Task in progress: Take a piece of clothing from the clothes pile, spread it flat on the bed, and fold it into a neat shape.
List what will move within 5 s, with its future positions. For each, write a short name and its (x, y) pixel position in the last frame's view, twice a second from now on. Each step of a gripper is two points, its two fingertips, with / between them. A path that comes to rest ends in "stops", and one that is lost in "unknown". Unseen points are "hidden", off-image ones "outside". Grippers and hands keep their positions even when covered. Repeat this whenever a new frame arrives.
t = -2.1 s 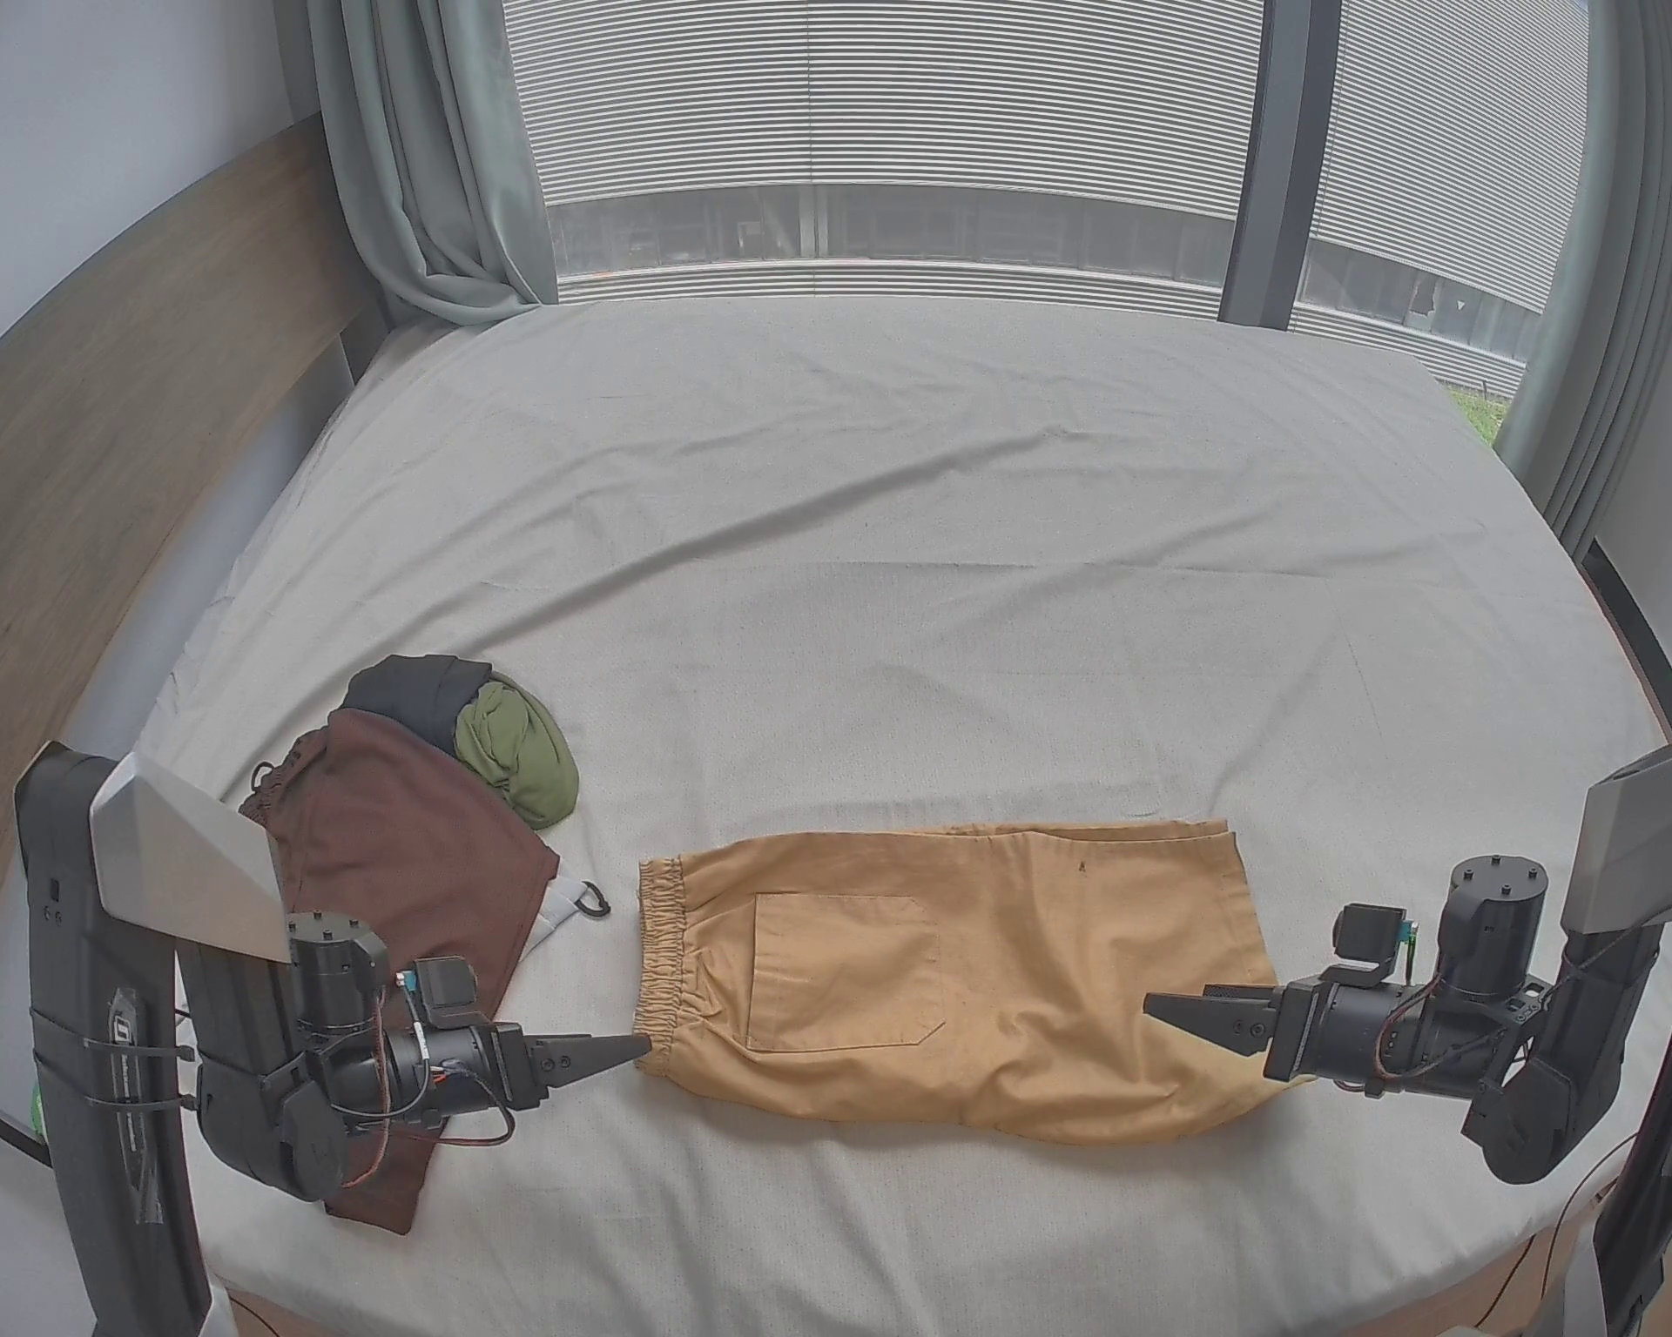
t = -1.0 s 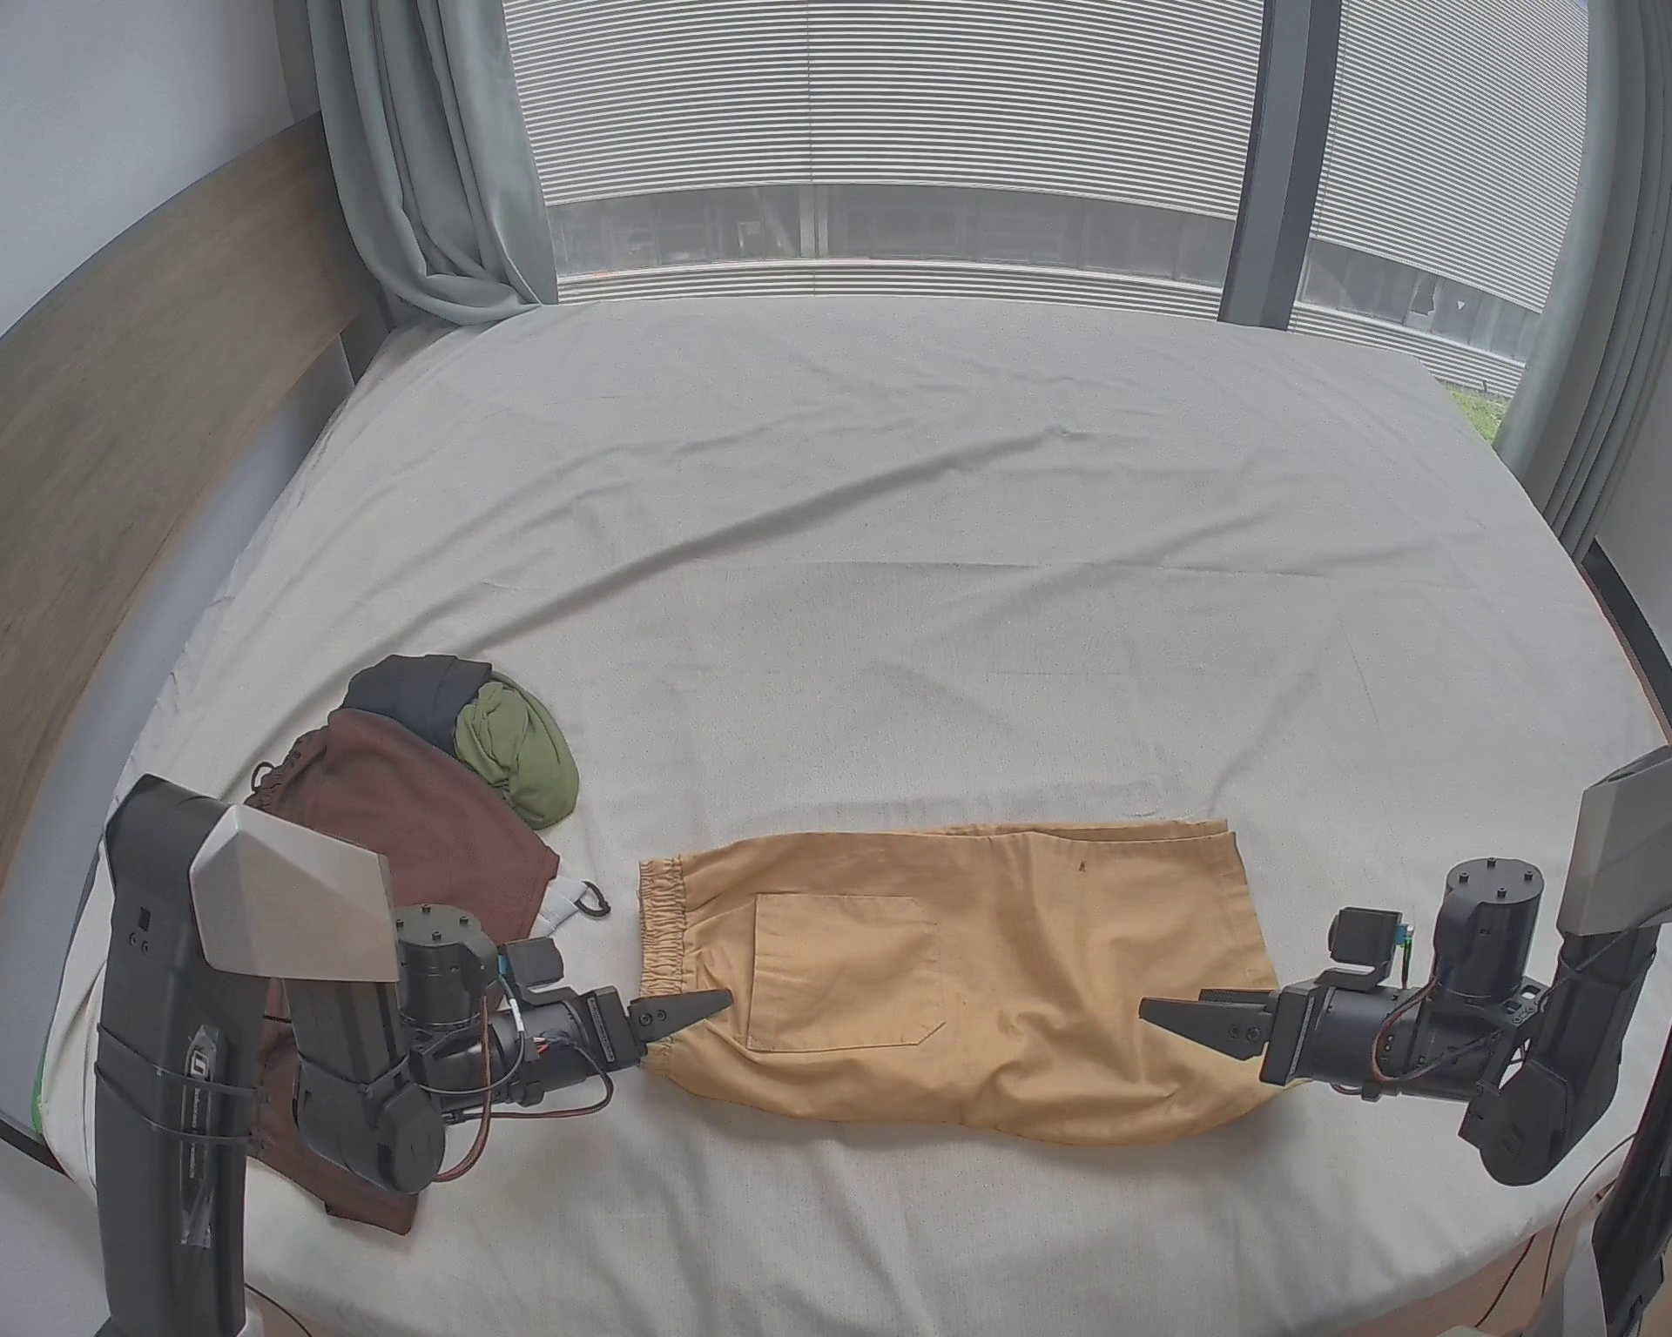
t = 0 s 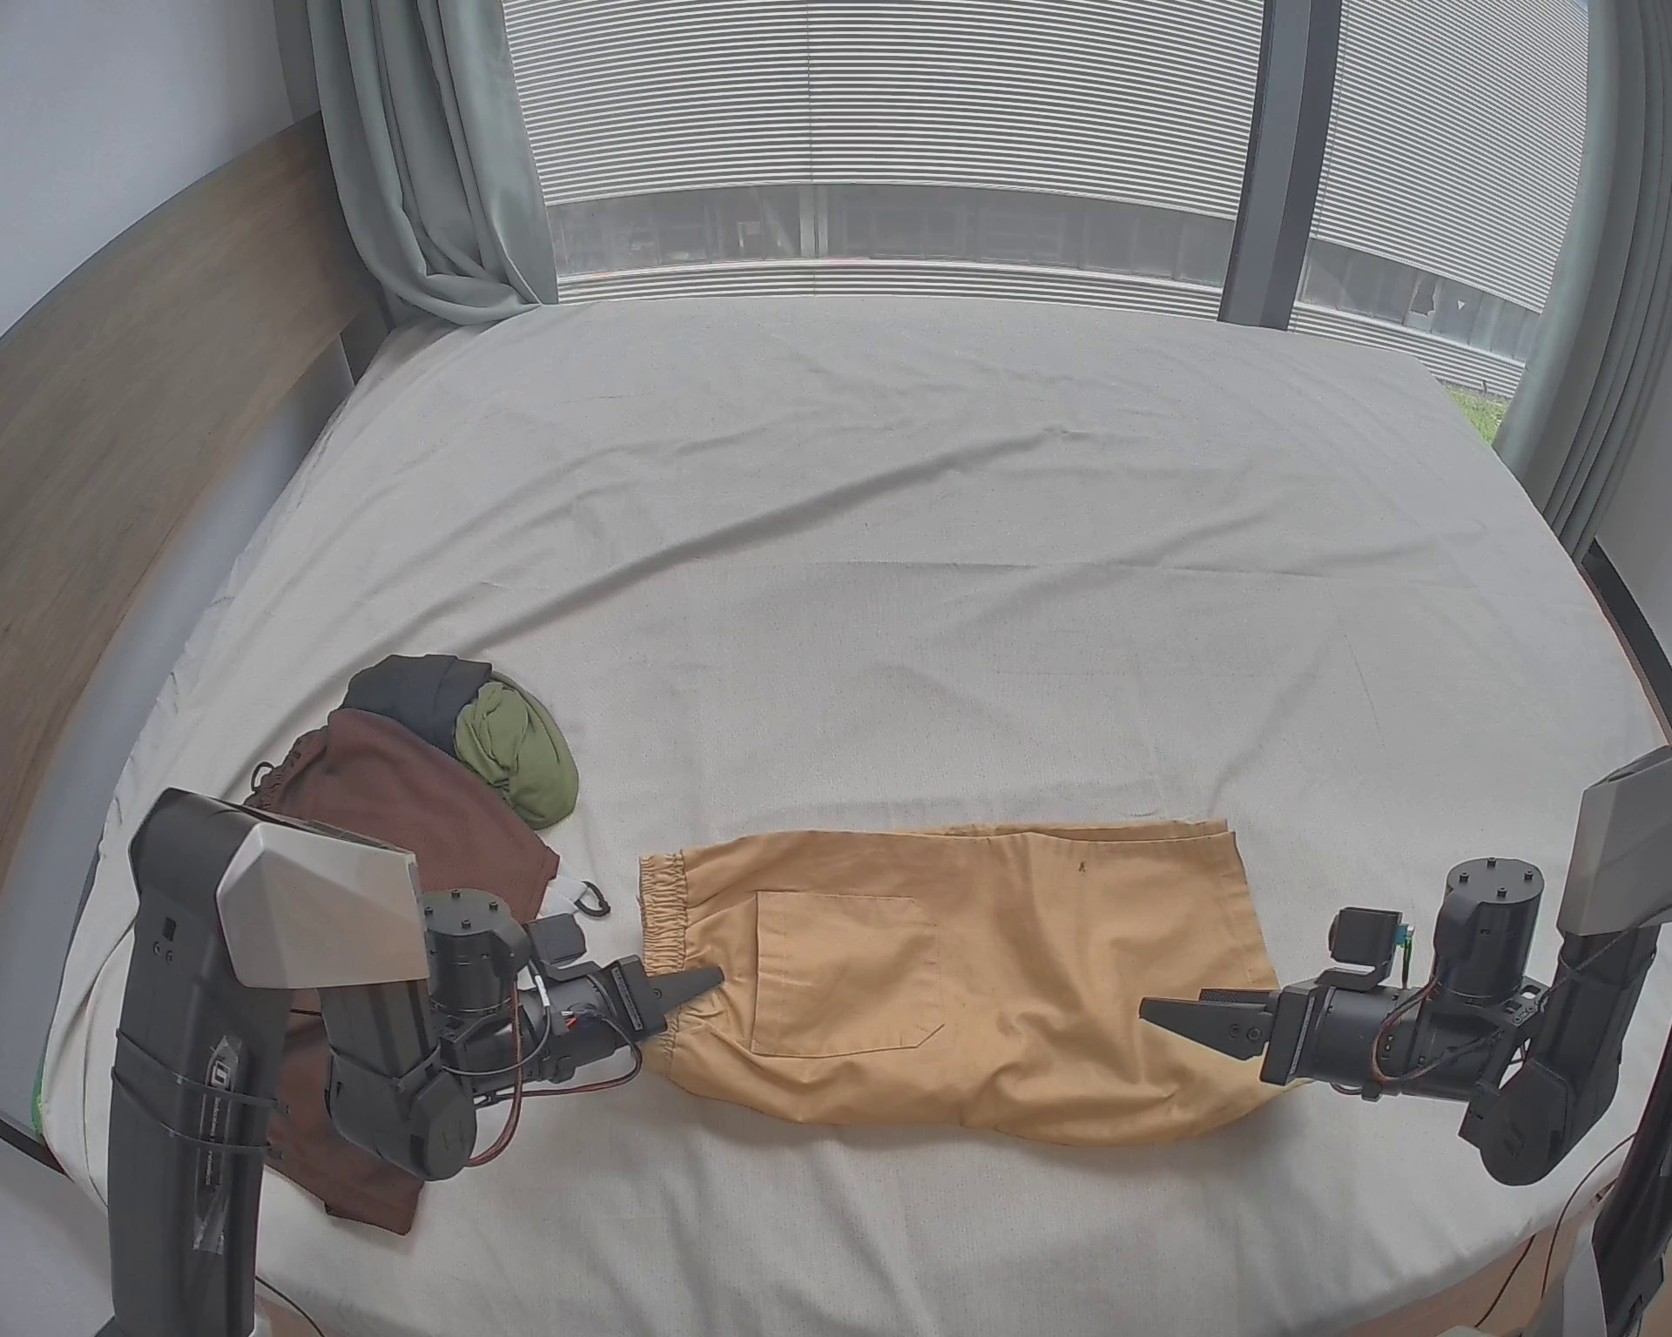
tan shorts: (969, 977) (955, 975) (935, 975) (895, 977) (867, 979) (848, 984) (825, 987) (839, 987) (874, 983) (912, 979) (938, 982)
robot's left gripper: (709, 975)/(717, 971) (687, 959)/(695, 955) (642, 940)/(649, 935) (596, 943)/(603, 939) (572, 941)/(579, 938) (549, 944)/(556, 940) (521, 948)/(528, 944) (580, 919)/(587, 916) (686, 886)/(694, 884) (764, 873)/(773, 871) (843, 884)/(853, 882)

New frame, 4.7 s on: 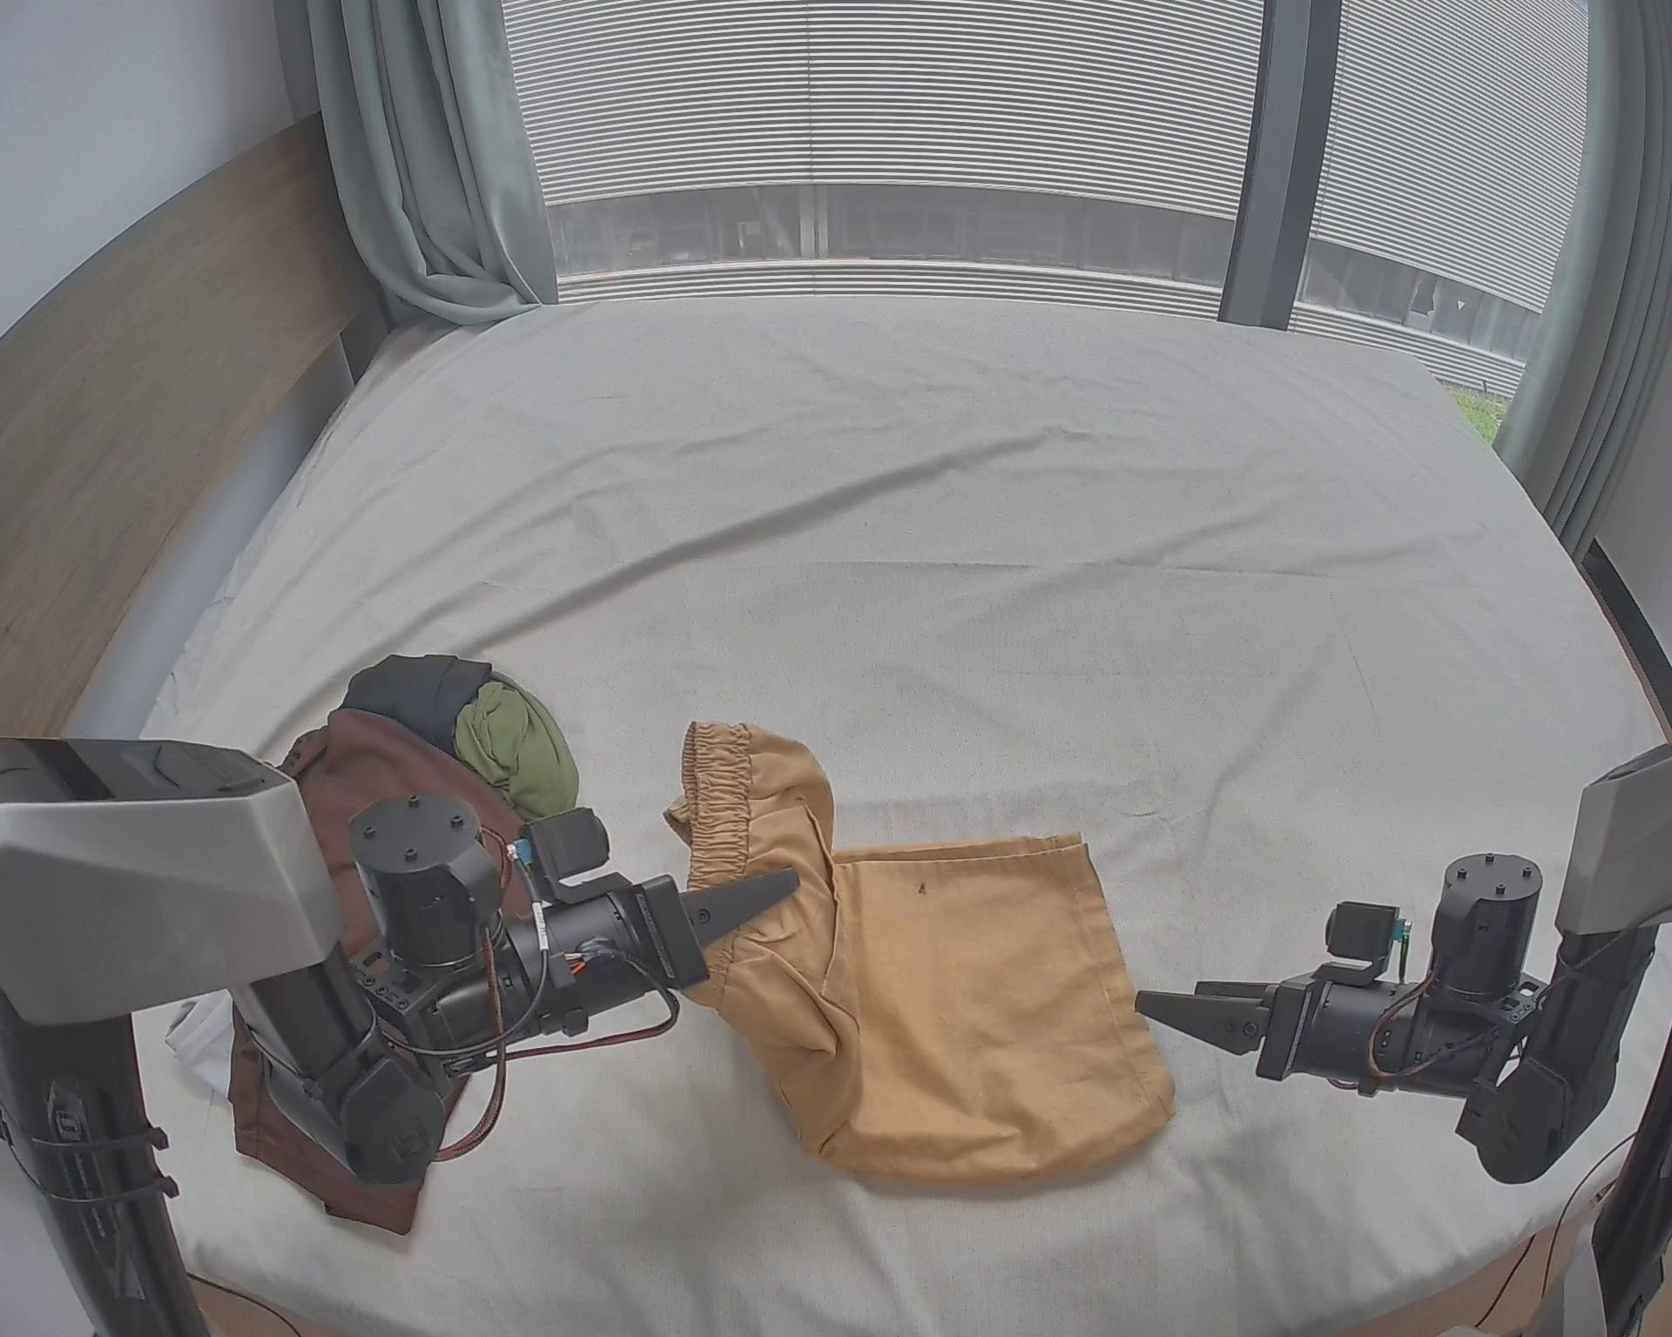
tan shorts: (927, 977) (946, 986) (964, 995) (974, 1003) (982, 1011) stops
robot's left gripper: (786, 876)/(796, 874) (869, 900)/(879, 898) (926, 942)/(936, 941) (947, 963)/(958, 963) (907, 966)/(993, 964) (872, 951)/(963, 951) (763, 903)/(851, 899) (697, 874)/(787, 882) (499, 891)/(583, 954) (316, 1064)/(396, 1194) (156, 1135)/(279, 1256)
robot's right gripper: (1143, 991)/(1202, 980) (1163, 962)/(1220, 954) (1169, 952)/(1226, 946) (1171, 948)/(1228, 943) (1170, 951)/(1228, 947) (1171, 972)/(1230, 968) (1175, 1025)/(1236, 1026) (1164, 1061)/(1226, 1065) (1152, 1083)/(1217, 1085) (1119, 1104)/(1187, 1101) (1056, 1080)/(1126, 1083)

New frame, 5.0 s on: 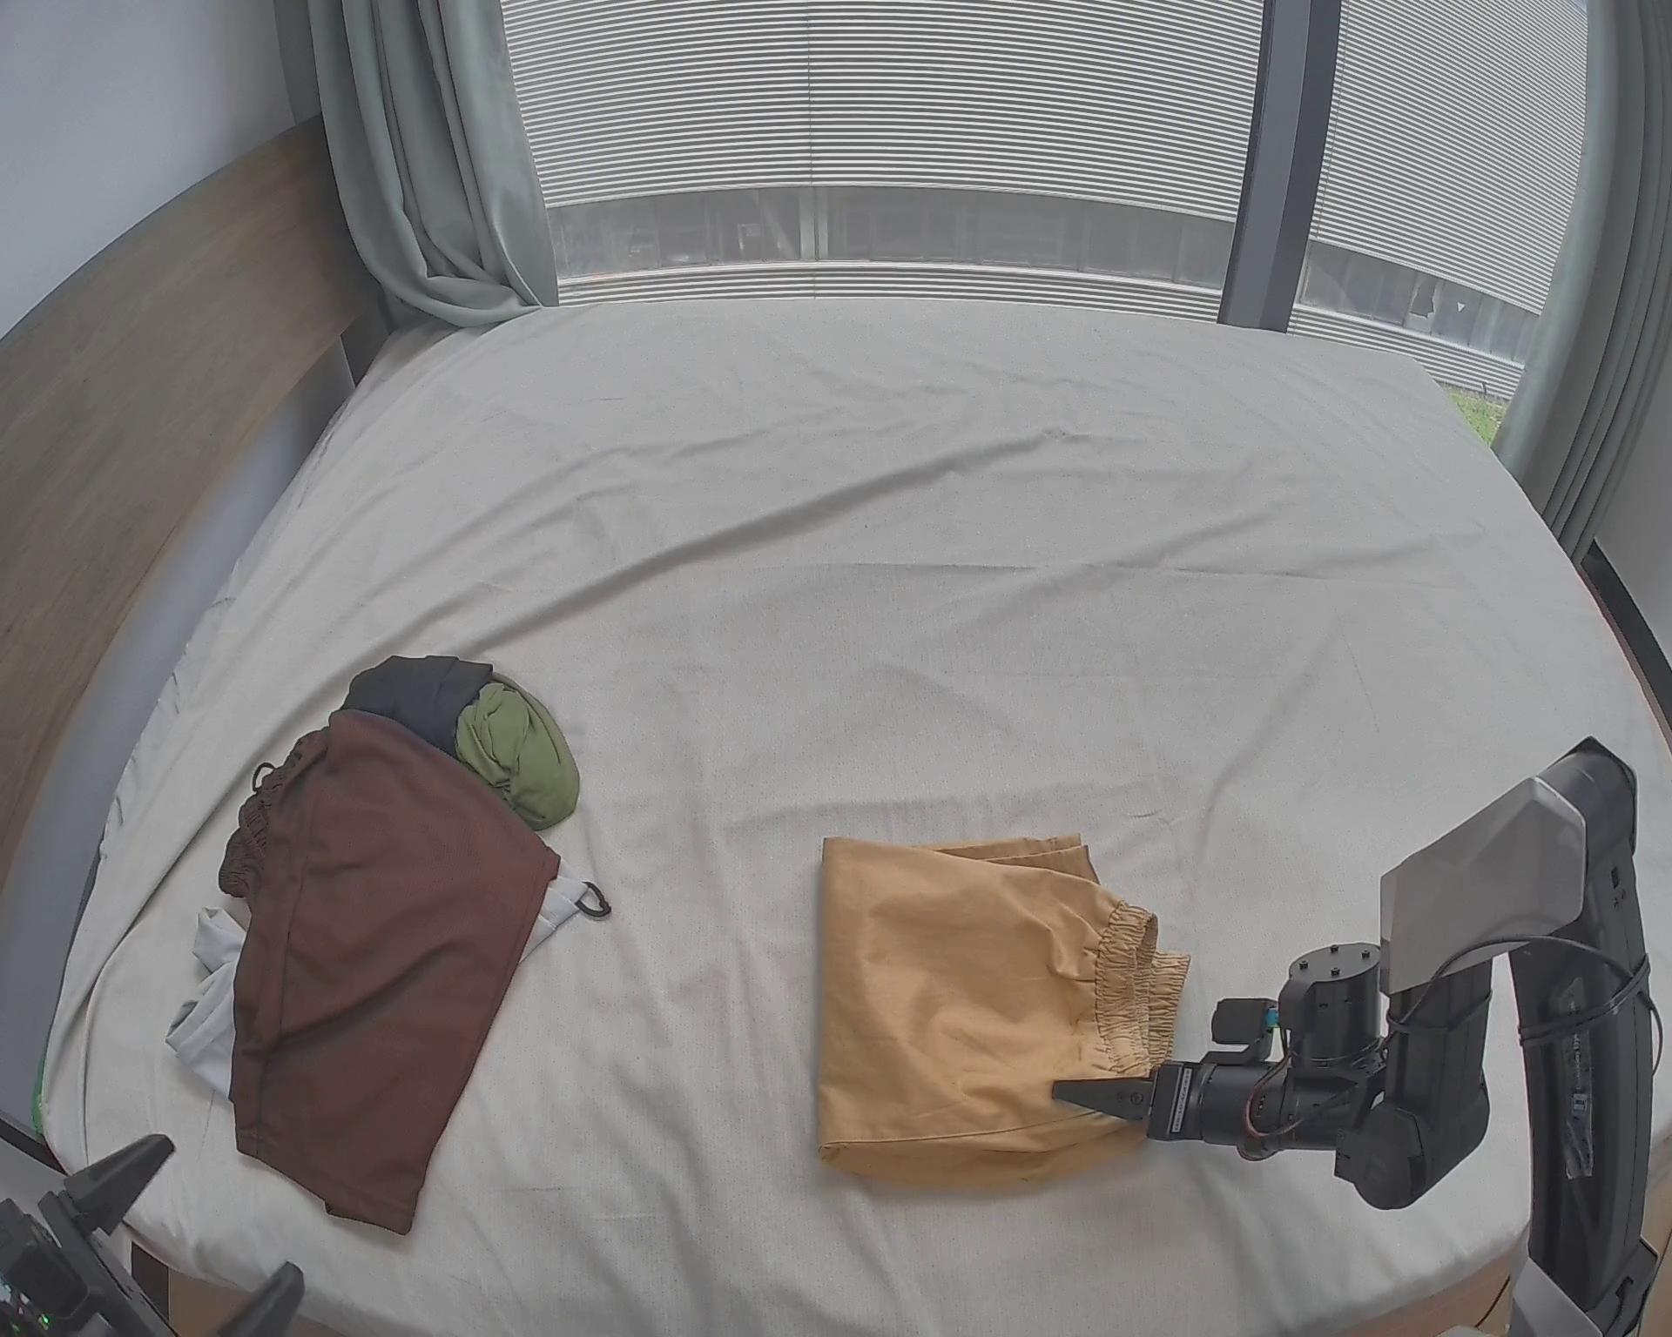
tan shorts: (990, 1011) (990, 1011) (989, 1010) (988, 1008) (986, 1002) (984, 992) (982, 982) (982, 947) (977, 905) (948, 834) (920, 776)
robot's left gripper: (156, 1135)/(279, 1256) (129, 1131)/(246, 1229) stops
robot's right gripper: (1056, 1080)/(1126, 1083) (1047, 1065)/(1106, 1068) (1072, 1067)/(1088, 1067) (1074, 1068)/(1090, 1069) (1072, 1065)/(1088, 1066) (1066, 1049)/(1082, 1049) (1054, 983)/(1069, 983) (1040, 926)/(1055, 924) (1019, 857)/(1033, 855) (999, 775)/(1013, 777) (963, 691)/(977, 697)

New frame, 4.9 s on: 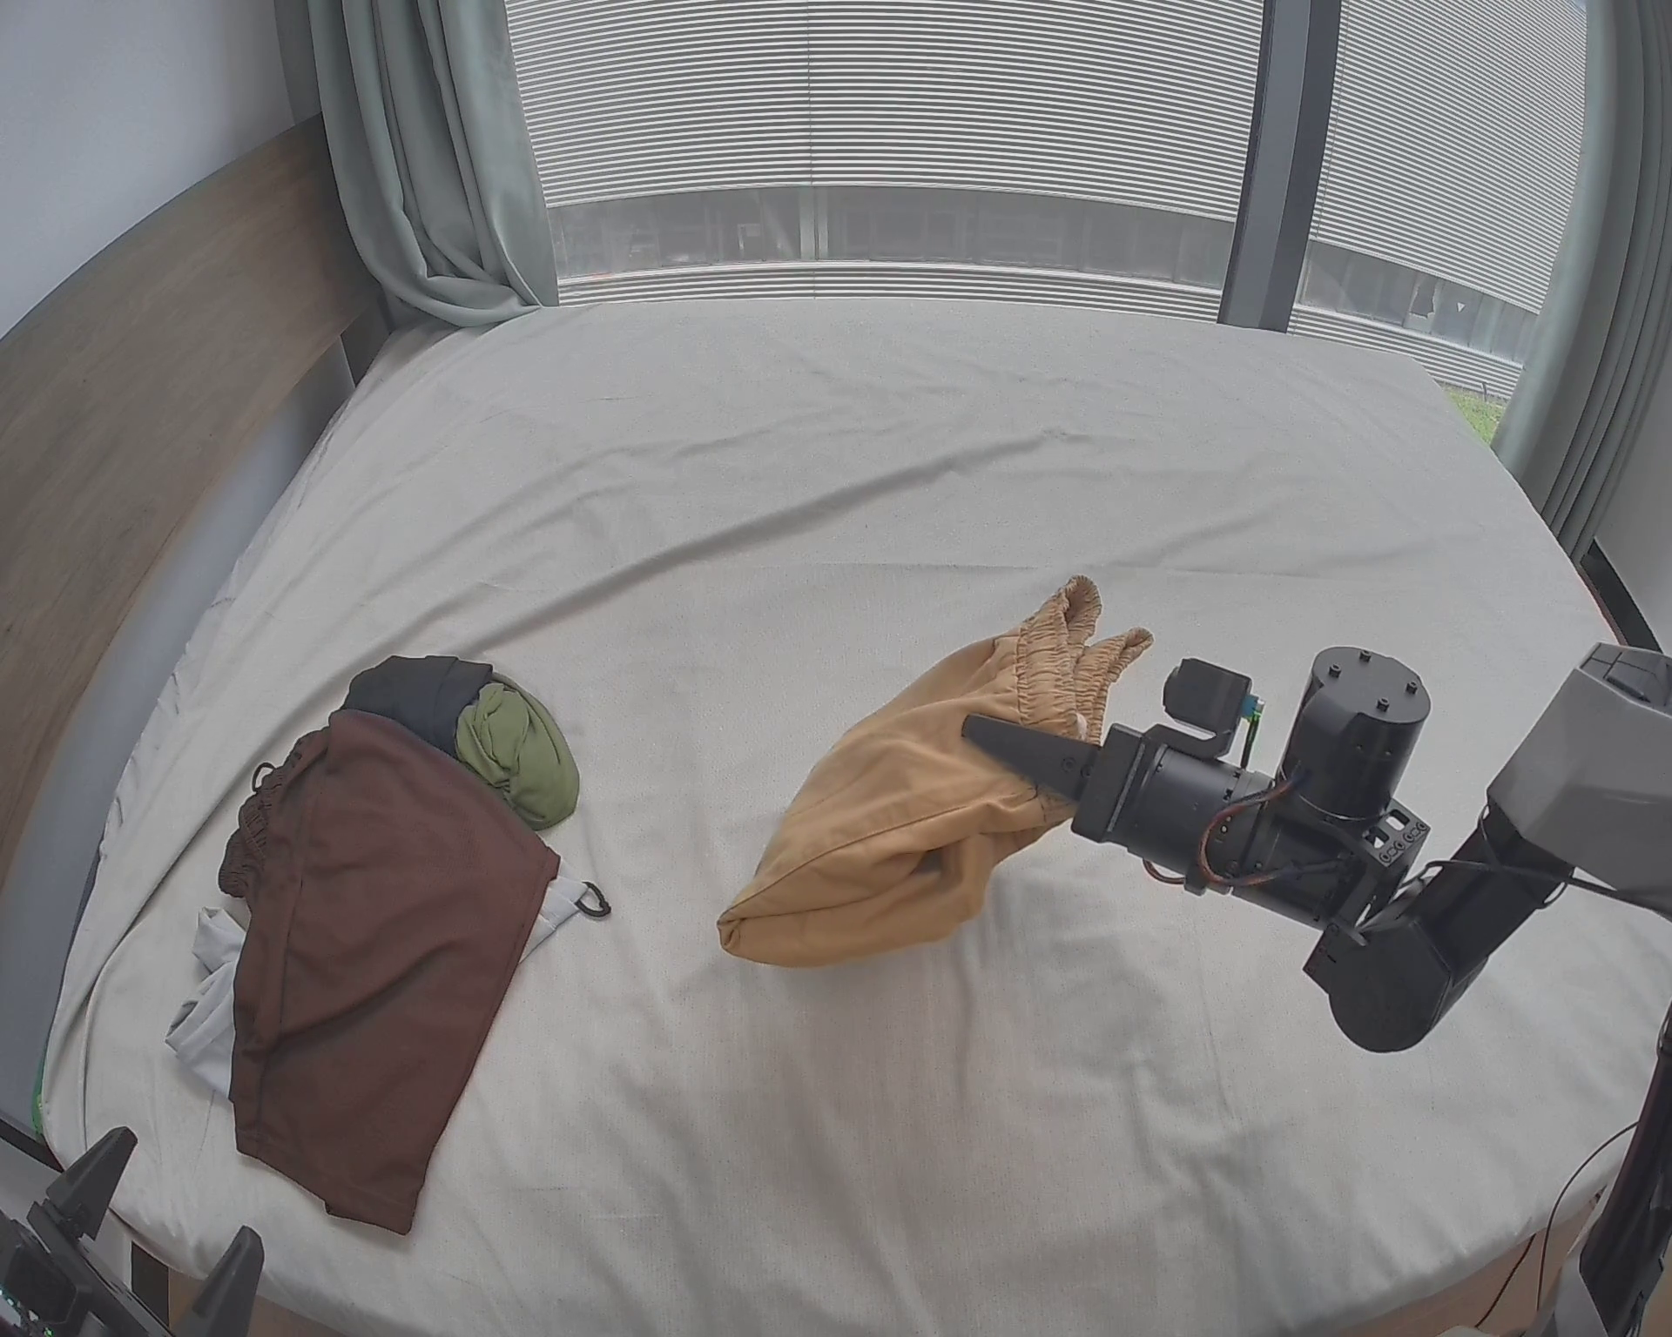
tan shorts: (925, 786) (902, 736) (886, 714) (877, 704) (871, 678) (871, 697) (877, 744) (886, 768) (895, 792) stops
robot's right gripper: (969, 712)/(984, 717) (944, 649)/(959, 657) (923, 644)/(938, 652) (905, 626)/(920, 634) (910, 592)/(924, 602) (890, 598)/(904, 608) (949, 710)/(962, 717) (974, 807)/(986, 813) (960, 814)/(1005, 834) (985, 900)/(1048, 910) (950, 949)/(1019, 943)

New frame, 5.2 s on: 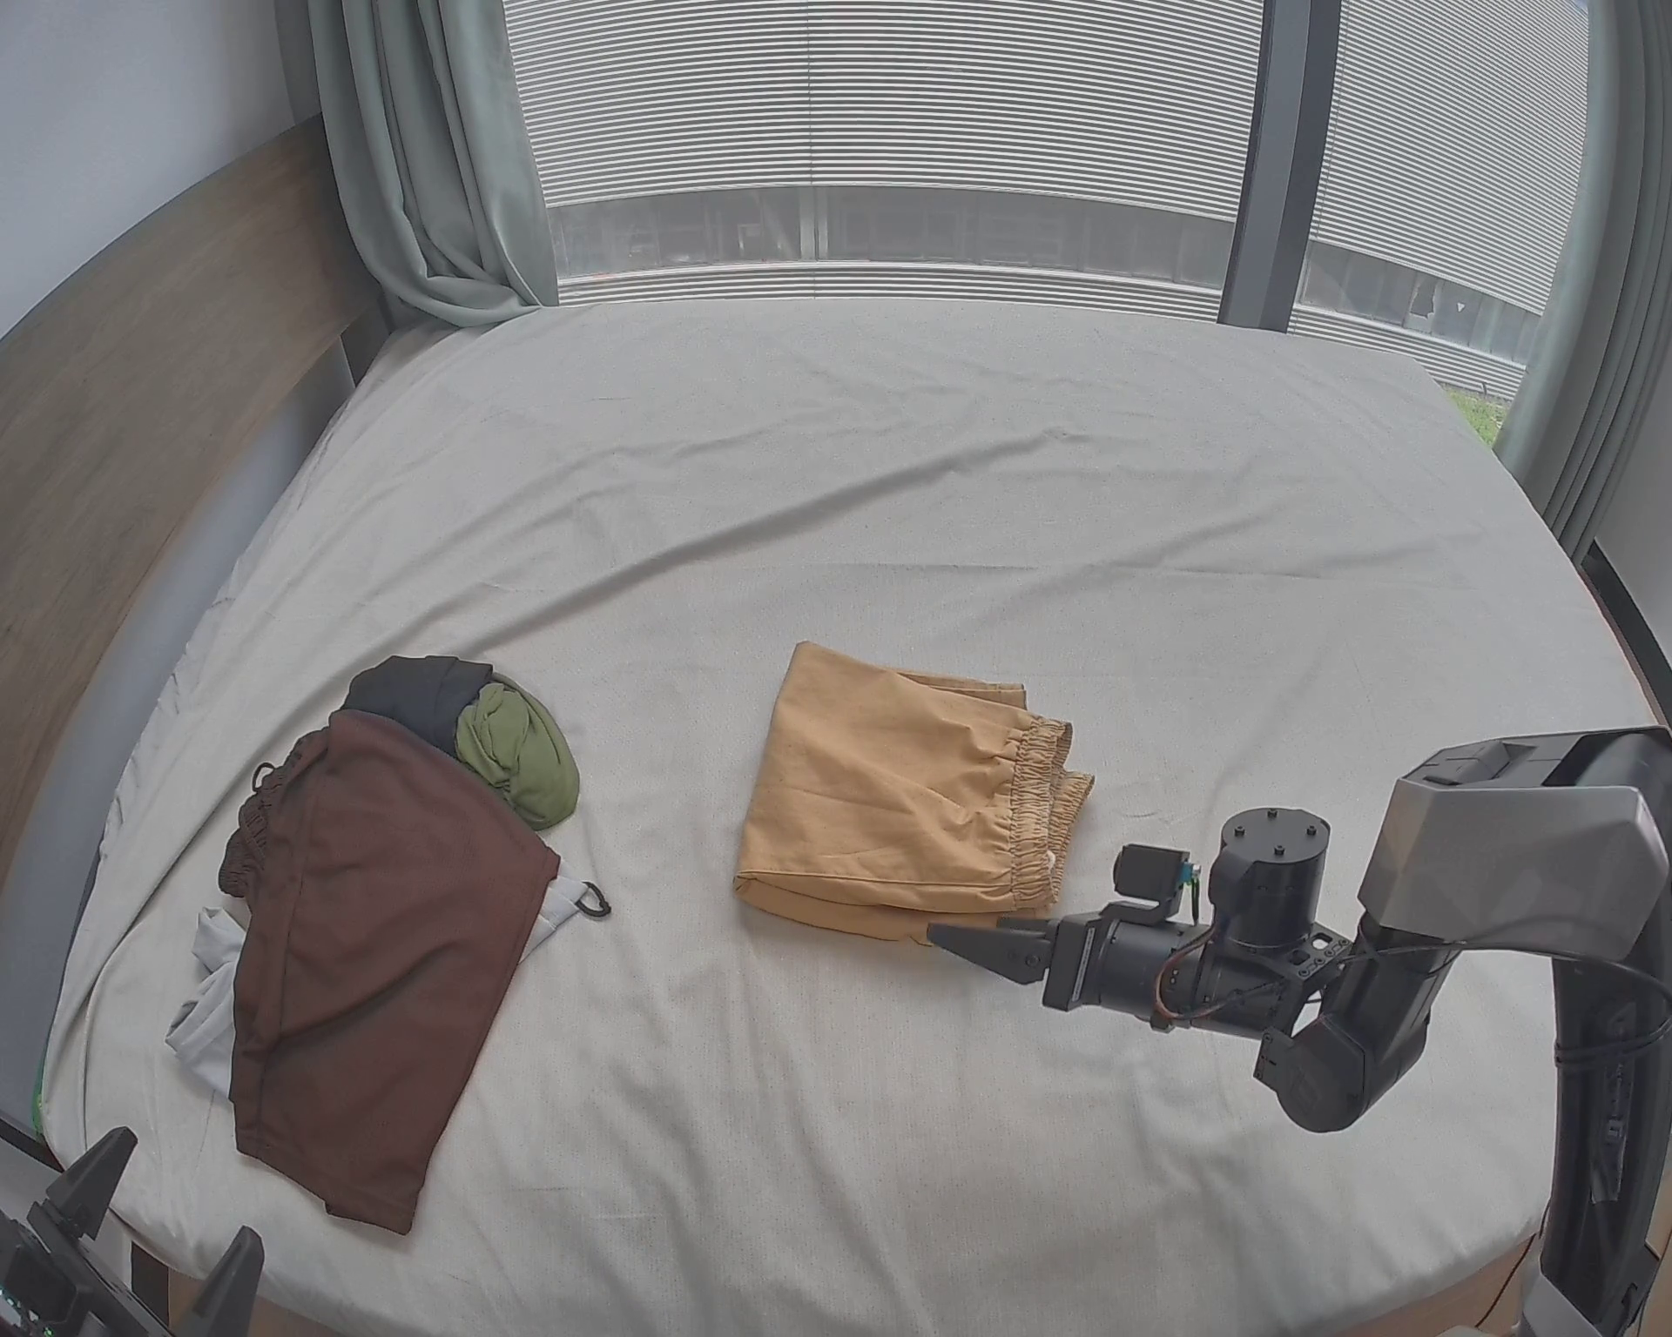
robot's right gripper: (931, 908)/(1000, 900) (908, 763)/(974, 771) (910, 822)/(975, 830) (910, 845)/(975, 853) (917, 861)/(982, 867) (918, 863)/(983, 868) (920, 866)/(984, 870) (917, 893)/(980, 896) (938, 780)/(1003, 788) (1166, 695)/(1228, 680) (1453, 714)/(1495, 680)

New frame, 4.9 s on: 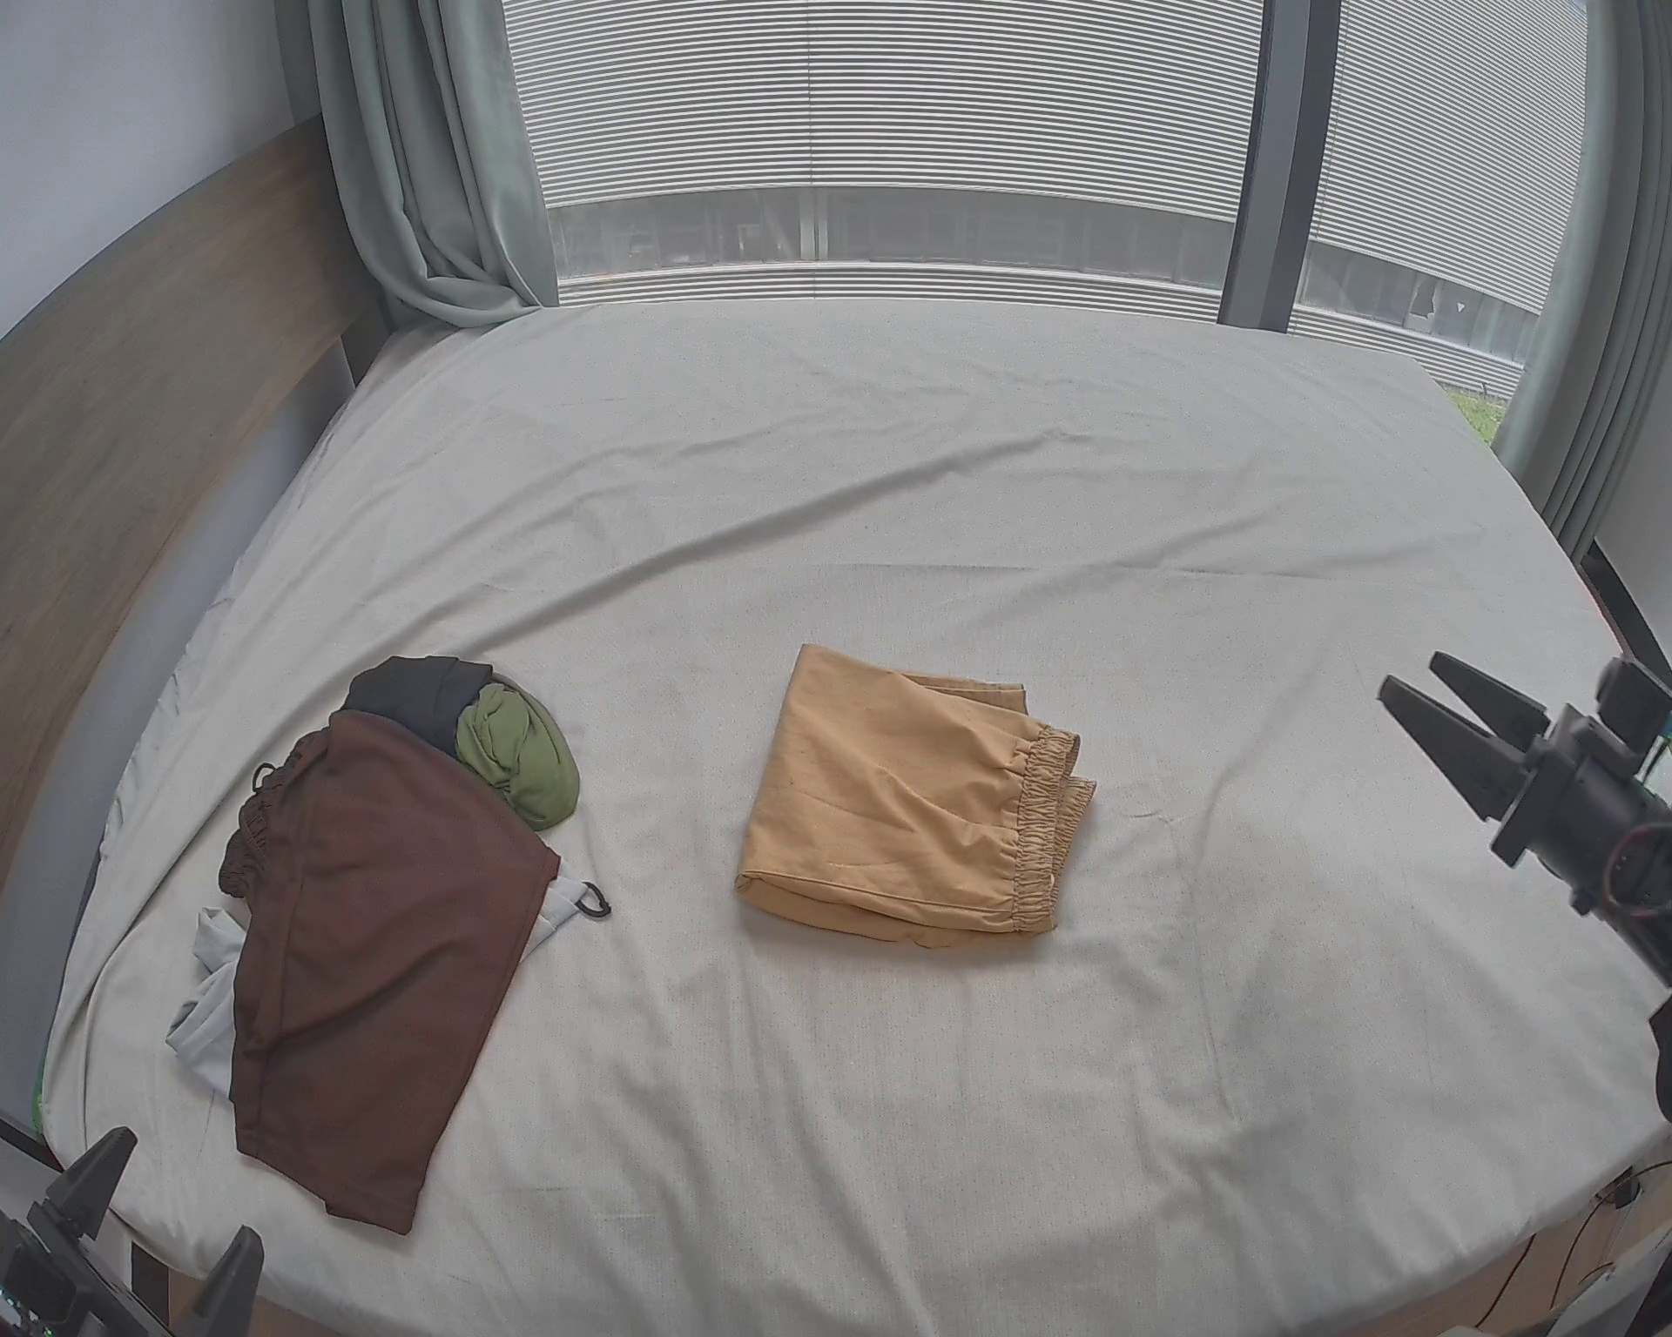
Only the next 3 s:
robot's right gripper: (1413, 686)/(1460, 659) (1551, 898)/(1578, 824) (1605, 1148)/(1639, 1028) (1582, 1099)/(1666, 1037) (1581, 1107)/(1667, 1054) stops

